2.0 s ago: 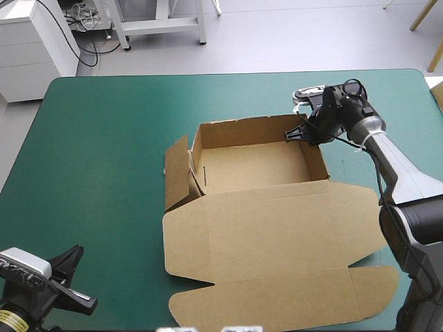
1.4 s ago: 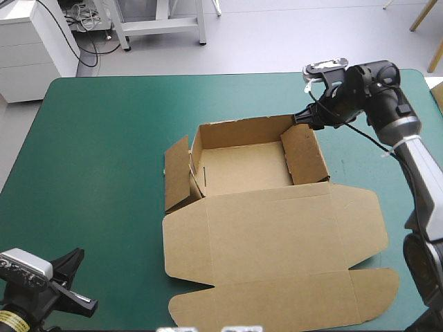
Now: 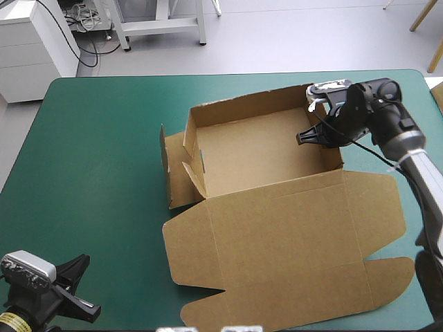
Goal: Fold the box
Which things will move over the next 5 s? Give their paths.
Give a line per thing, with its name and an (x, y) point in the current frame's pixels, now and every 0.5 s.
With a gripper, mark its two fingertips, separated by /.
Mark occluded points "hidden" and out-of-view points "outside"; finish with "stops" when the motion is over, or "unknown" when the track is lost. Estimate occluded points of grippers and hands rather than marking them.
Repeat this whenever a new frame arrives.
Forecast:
brown cardboard box: (279, 207) (295, 187) (297, 187) (298, 187) (298, 187) (295, 190) (290, 194) (281, 197) (271, 198) (260, 200) (245, 200)
left gripper: (84, 255)/(89, 257) (73, 248)/(102, 260) (85, 225)/(115, 235) (94, 190)/(122, 197) (111, 165)/(128, 173) (148, 159)/(155, 165) (177, 157)/(178, 160) (183, 149)/(184, 153) (188, 136)/(189, 140) (192, 142)/(193, 146) (178, 140)/(180, 144)
right gripper: (319, 145)/(325, 145) (352, 137)/(357, 136) (356, 137)/(362, 136) (358, 137)/(363, 136) (358, 137)/(363, 136) (350, 137)/(356, 136) (338, 136)/(343, 135) (326, 135)/(331, 134) (314, 135)/(319, 134) (296, 140)/(302, 139) (286, 143)/(292, 142)

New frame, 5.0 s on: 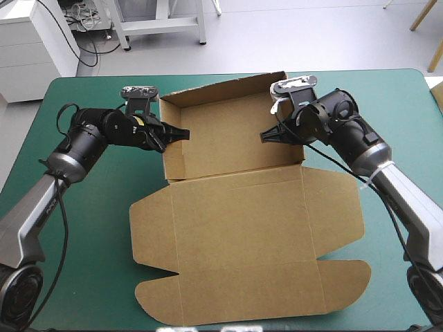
brown cardboard box: (244, 200) (243, 206) (242, 211) (243, 211) (245, 210) (246, 209) (246, 209) (246, 209) (257, 205) (313, 195) (385, 183)
left gripper: (177, 140)/(179, 144) (176, 145)/(181, 147) (174, 146)/(182, 148) (169, 134)/(181, 136) (163, 122)/(181, 124) (151, 108)/(173, 109) (110, 142)/(135, 145) (103, 222)/(116, 226) (108, 256)/(113, 259) stops
right gripper: (286, 143)/(291, 142) (286, 150)/(291, 150) (285, 154)/(291, 153) (284, 140)/(295, 140) (282, 126)/(298, 127) (282, 114)/(302, 115) (277, 116)/(296, 118) (269, 134)/(286, 135) (283, 141)/(293, 141) (353, 138)/(357, 138) (441, 134)/(442, 137)

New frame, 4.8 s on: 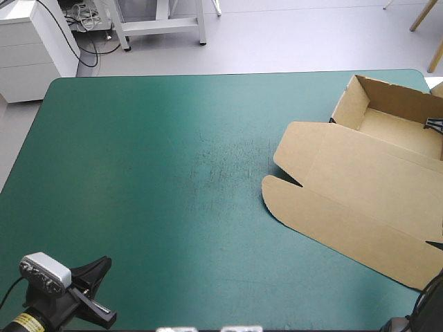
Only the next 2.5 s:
right gripper: (442, 137)/(442, 138) (439, 131)/(442, 135) (432, 99)/(442, 105) (393, 108)/(424, 115) (363, 181)/(400, 182) (364, 229)/(400, 223)

